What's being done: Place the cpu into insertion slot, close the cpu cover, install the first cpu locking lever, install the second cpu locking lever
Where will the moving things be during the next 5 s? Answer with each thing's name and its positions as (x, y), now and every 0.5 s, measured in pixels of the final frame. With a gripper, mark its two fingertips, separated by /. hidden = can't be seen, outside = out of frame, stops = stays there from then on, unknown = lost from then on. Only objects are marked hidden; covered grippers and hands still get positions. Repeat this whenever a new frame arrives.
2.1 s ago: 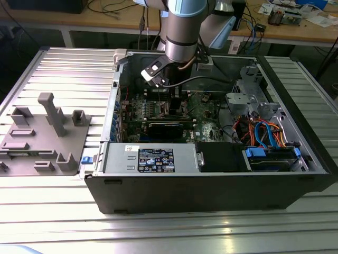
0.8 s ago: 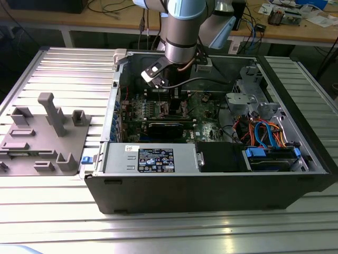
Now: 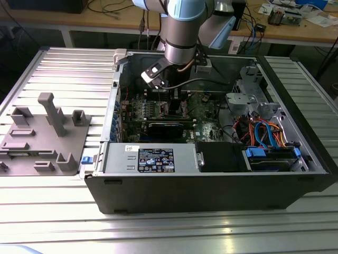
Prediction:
gripper: (171, 114)/(171, 104) (171, 114)/(171, 105) (171, 114)/(171, 104) (171, 114)/(171, 103) (171, 112)/(171, 102) (171, 111)/(171, 104) (171, 108)/(171, 107) (172, 108)/(172, 108) (173, 108)/(173, 108) (173, 108)/(173, 108) (173, 105)/(173, 105)

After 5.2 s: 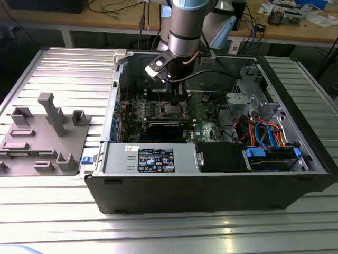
gripper: (174, 104)/(174, 104) (174, 103)/(174, 103) (174, 101)/(174, 100) (174, 99)/(174, 99) (175, 95)/(175, 95) (175, 92)/(175, 92) (175, 91)/(175, 91) (176, 91)/(176, 91) (178, 91)/(178, 91) (181, 91)/(181, 91) (183, 91)/(183, 91)

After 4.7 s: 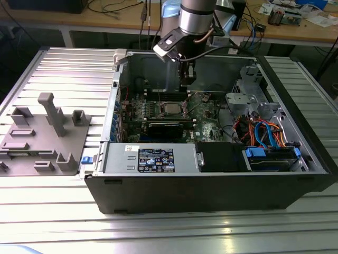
gripper: (182, 91)/(182, 91) (183, 91)/(183, 91) (184, 91)/(184, 91) (185, 91)/(185, 91) (185, 91)/(185, 91) (186, 92)/(186, 91) (188, 92)/(188, 92) (189, 92)/(189, 92) (190, 92)/(190, 92) (192, 92)/(192, 92) (193, 92)/(193, 92)

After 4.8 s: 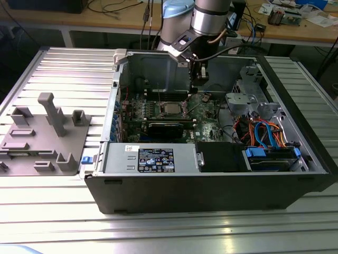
gripper: (192, 92)/(192, 92) (194, 92)/(194, 92) (195, 93)/(195, 92) (196, 93)/(196, 92) (197, 93)/(197, 92) (197, 93)/(197, 92) (198, 93)/(198, 92) (200, 93)/(200, 92) (201, 93)/(200, 93) stops

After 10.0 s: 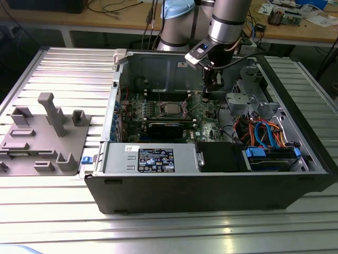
gripper: (205, 97)/(205, 97) (205, 98)/(205, 98) (204, 98)/(204, 98) (203, 98)/(203, 98) (201, 98)/(201, 98) (200, 99)/(200, 98) (200, 99)/(200, 98) stops

